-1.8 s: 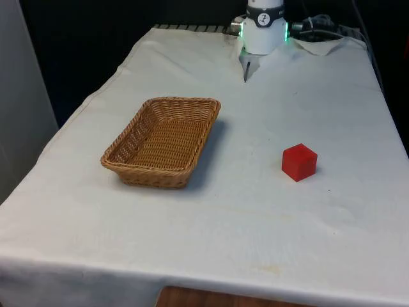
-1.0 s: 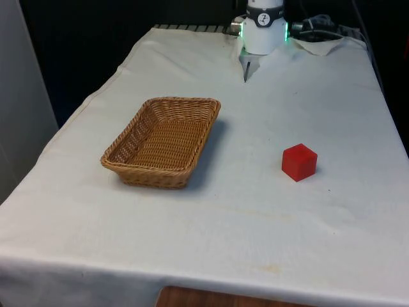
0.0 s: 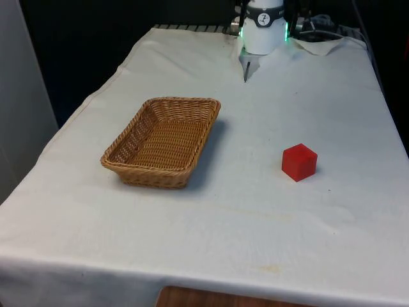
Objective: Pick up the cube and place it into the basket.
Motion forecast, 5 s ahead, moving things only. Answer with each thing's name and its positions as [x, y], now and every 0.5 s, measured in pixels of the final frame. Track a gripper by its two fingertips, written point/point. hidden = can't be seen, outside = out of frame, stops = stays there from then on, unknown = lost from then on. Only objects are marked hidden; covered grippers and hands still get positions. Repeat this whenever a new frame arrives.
black two-finger gripper: [240, 26]/[290, 36] [237, 35]/[287, 45] [240, 48]/[290, 59] [250, 67]/[301, 78] [261, 87]/[311, 98] [269, 107]/[320, 119] [274, 123]/[323, 135] [276, 137]/[323, 151] [278, 147]/[322, 163] [281, 151]/[323, 169] [282, 153]/[322, 173]

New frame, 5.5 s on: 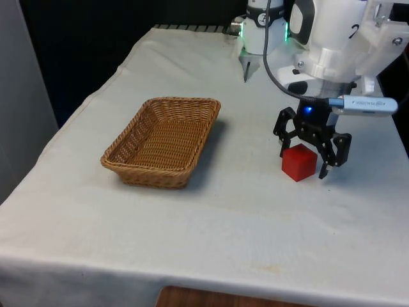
red cube: [299, 162] [300, 163] [301, 161] [299, 151] [293, 137] [284, 124] [268, 114] [249, 98] [227, 87] [203, 86] [185, 95]
black two-finger gripper: [282, 157]/[321, 177] [287, 160]/[316, 176] [292, 159]/[312, 172] [290, 149]/[310, 163] [283, 135]/[304, 149] [275, 121]/[295, 135] [258, 111]/[278, 125] [239, 95]/[260, 108] [218, 84]/[239, 98] [194, 83]/[215, 96] [176, 92]/[197, 105]

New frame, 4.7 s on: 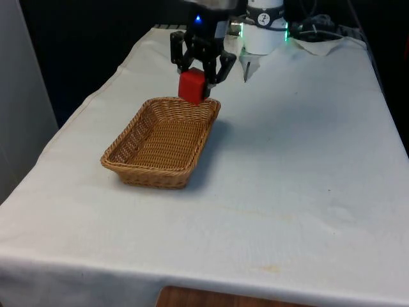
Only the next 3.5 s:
red cube: [193, 86] [180, 100] [167, 114] [154, 129] [157, 135] [160, 141] stops
black two-finger gripper: [184, 84]/[205, 97] [171, 98]/[192, 111] [158, 113]/[179, 124] [144, 127]/[166, 138] [144, 131]/[171, 143] [143, 135]/[175, 148] [141, 132]/[176, 146] [137, 117]/[174, 130]

